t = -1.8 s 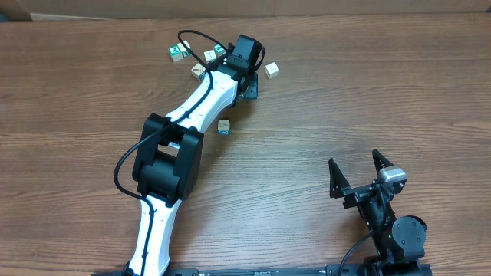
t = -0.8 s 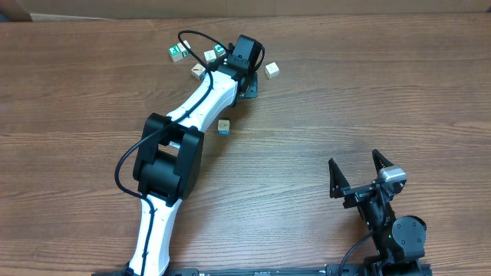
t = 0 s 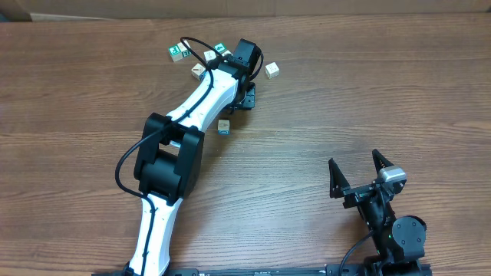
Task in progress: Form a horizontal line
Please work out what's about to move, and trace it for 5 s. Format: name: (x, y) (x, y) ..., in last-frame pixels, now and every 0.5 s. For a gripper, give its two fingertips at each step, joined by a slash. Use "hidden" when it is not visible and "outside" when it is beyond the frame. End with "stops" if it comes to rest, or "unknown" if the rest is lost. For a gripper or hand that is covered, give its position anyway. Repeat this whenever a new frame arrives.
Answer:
robot's left gripper: (230, 103)/(243, 103) (232, 101)/(244, 101) (233, 98)/(244, 98) (233, 102)/(241, 102) (234, 95)/(242, 94) (240, 114)/(249, 114) (237, 123)/(247, 123) (239, 120)/(251, 119) (250, 104)/(250, 104) (250, 114)/(250, 114) (247, 118)/(247, 118)

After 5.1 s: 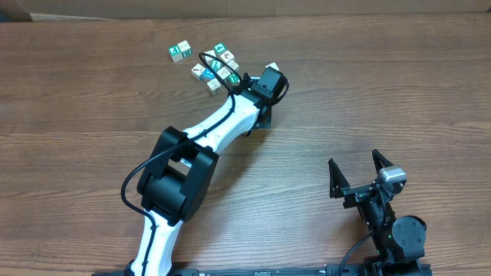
robot's left gripper: (247, 118)/(247, 118) (248, 116)/(248, 116) (250, 106)/(250, 106) (242, 105)/(242, 105) (240, 110)/(240, 110) (240, 113)/(240, 113) (240, 116)/(240, 116) (246, 104)/(246, 104) (251, 123)/(251, 123) (250, 127)/(250, 127) (254, 129)/(254, 129)

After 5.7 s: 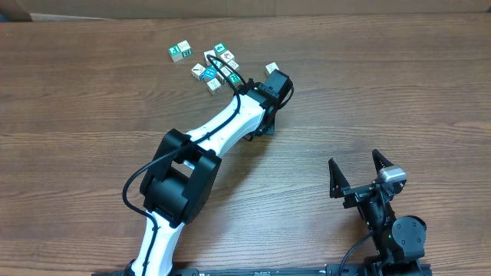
robot's left gripper: (250, 127)/(250, 127) (249, 126)/(249, 126) (247, 128)/(247, 128) (244, 127)/(244, 127) (243, 126)/(243, 126) (244, 126)/(244, 126) (243, 126)/(243, 126) (240, 125)/(241, 125) (242, 122)/(242, 122) (241, 73)/(241, 73) (158, 77)/(158, 77)

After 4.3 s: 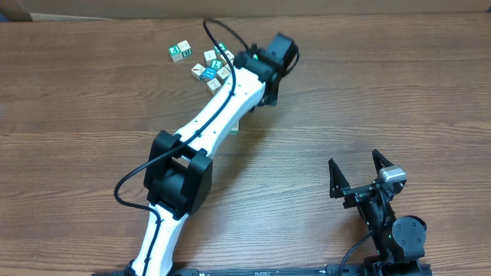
robot's left gripper: (250, 93)/(250, 93) (191, 72)/(191, 72) (131, 86)/(134, 84) (114, 99)/(148, 81) stops
robot's right gripper: (333, 161)/(372, 150) (333, 161)/(372, 150) (333, 161)/(372, 150) (335, 160)/(374, 150) (336, 158)/(372, 145) (354, 152)/(389, 142) (354, 100)/(397, 102) (322, 59)/(336, 62) (304, 86)/(315, 87) (285, 38)/(318, 37) (239, 58)/(265, 47)

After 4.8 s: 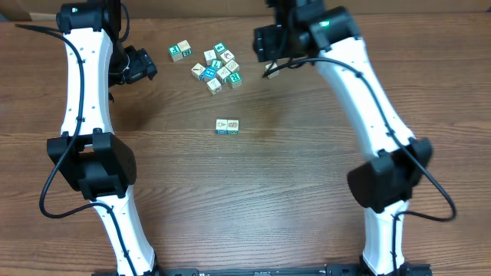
white block with green number face: (235, 80) hidden hidden hidden hidden (260, 115) (259, 127) (259, 127) (259, 127) (253, 129) (248, 130)
robot's right gripper: (256, 48)/(283, 41) (234, 76)/(253, 67) (231, 84)/(245, 77) (236, 84)/(243, 81) (251, 83)/(260, 80) (260, 119)/(270, 118) (258, 129)/(273, 128) (258, 129)/(273, 128) (273, 115)/(276, 116) (279, 124)/(279, 124) (264, 125)/(265, 126)

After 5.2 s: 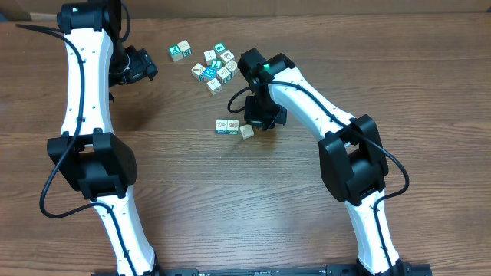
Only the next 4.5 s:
robot's right gripper: (261, 126)/(263, 127) (266, 130)/(266, 130) (264, 137)/(264, 137) (267, 133)/(267, 133) (254, 115)/(254, 115) (264, 124)/(264, 124) (264, 131)/(264, 131) (266, 128)/(266, 128) (254, 138)/(254, 138) (248, 145)/(248, 145)

